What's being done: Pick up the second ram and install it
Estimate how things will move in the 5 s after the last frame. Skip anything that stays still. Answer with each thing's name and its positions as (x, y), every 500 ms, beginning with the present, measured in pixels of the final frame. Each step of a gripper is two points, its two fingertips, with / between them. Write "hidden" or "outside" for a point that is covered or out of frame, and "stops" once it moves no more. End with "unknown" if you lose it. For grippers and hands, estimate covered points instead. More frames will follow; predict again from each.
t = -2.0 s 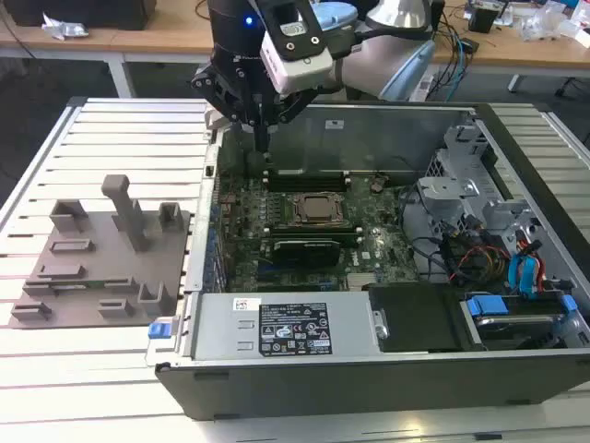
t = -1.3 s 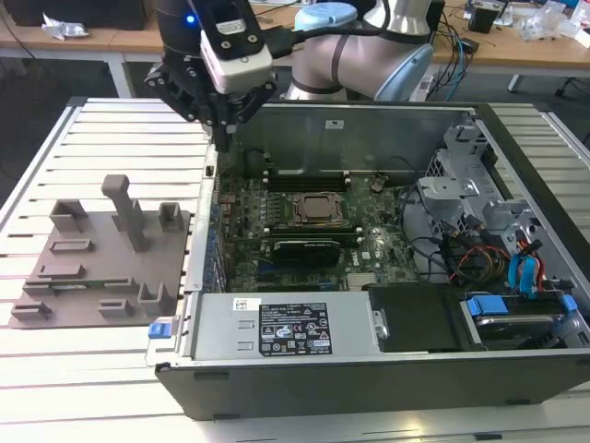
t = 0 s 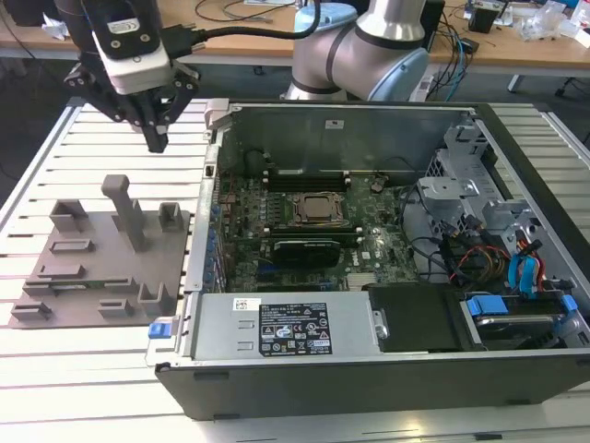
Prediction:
gripper: (159, 147)/(159, 147) (139, 147)/(139, 147) (122, 147)/(122, 147) (102, 148)/(102, 148) (84, 149)/(83, 149) (73, 149)/(73, 149) (58, 150)/(58, 150) (44, 157)/(44, 157) (36, 173)/(36, 173) (31, 185)/(31, 185) (31, 185)/(30, 185)

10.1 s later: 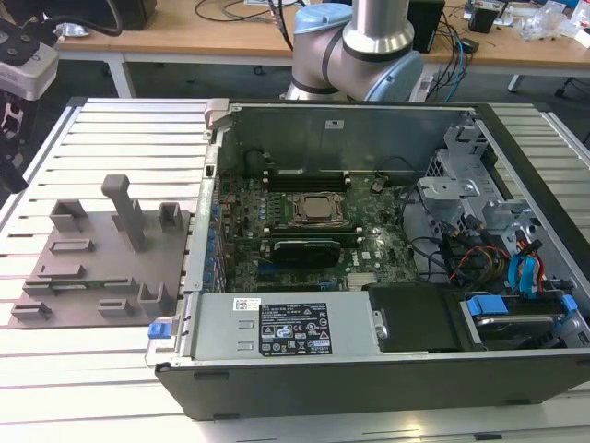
gripper: (22, 185)/(22, 185) (21, 185)/(20, 185) (20, 185)/(20, 185) (19, 186)/(19, 186) (18, 186)/(18, 186) (17, 187)/(17, 187) (18, 186)/(17, 187) (22, 180)/(13, 194) (29, 191)/(21, 204) (35, 199)/(27, 213) (40, 207)/(32, 220)

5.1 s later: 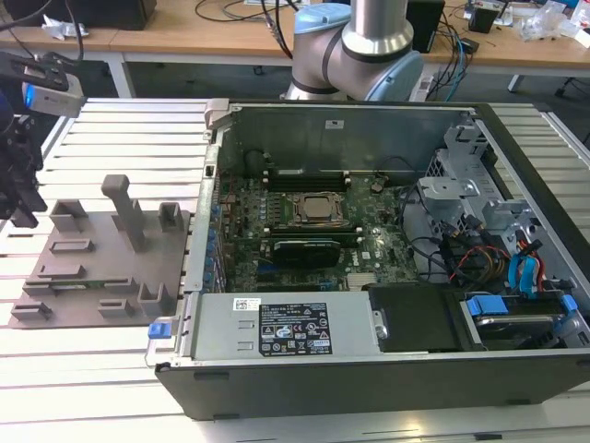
gripper: (41, 208)/(33, 221) (45, 214)/(37, 227) (47, 218)/(40, 231) (51, 223)/(44, 236) (54, 227)/(47, 240) (57, 232)/(50, 245) (59, 235)/(52, 248) (63, 240)/(56, 253) (66, 246)/(60, 258) (70, 252)/(64, 264) (74, 259)/(68, 271)

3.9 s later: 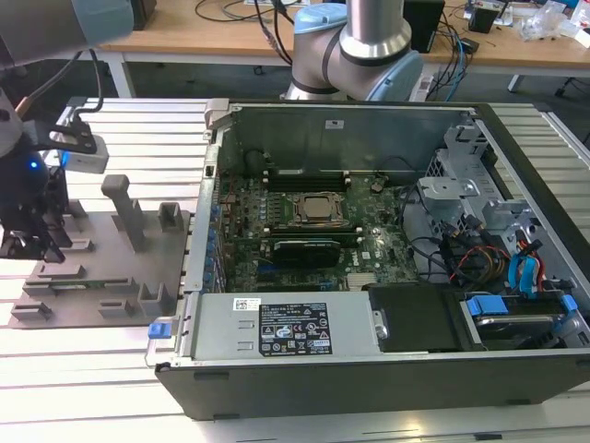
gripper: (66, 245)/(60, 258) (70, 251)/(64, 263) (74, 258)/(68, 270) (74, 263)/(70, 276) (79, 271)/(75, 283) (82, 276)/(79, 289) (82, 279)/(80, 286) stops

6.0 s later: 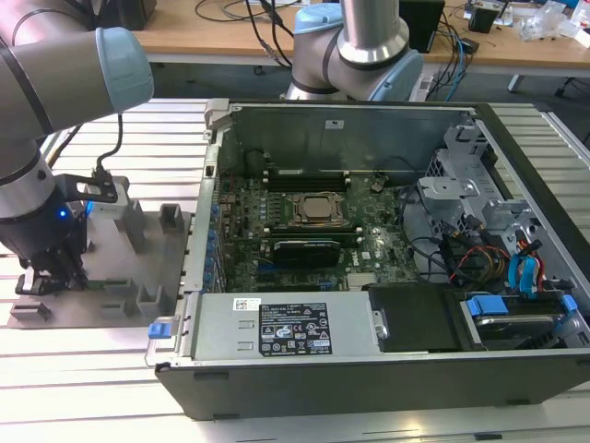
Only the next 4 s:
green RAM stick: (79, 286) (78, 285) (75, 280) (67, 270) (60, 260) (53, 251) (48, 244) (42, 237) (38, 231)
gripper: (81, 283)/(80, 285) (81, 283)/(80, 285) (73, 271)/(71, 274) (65, 262)/(64, 264) (60, 254)/(59, 257) (56, 248)/(54, 250) (51, 241)/(49, 244) (45, 233)/(43, 235) (40, 226)/(38, 229)

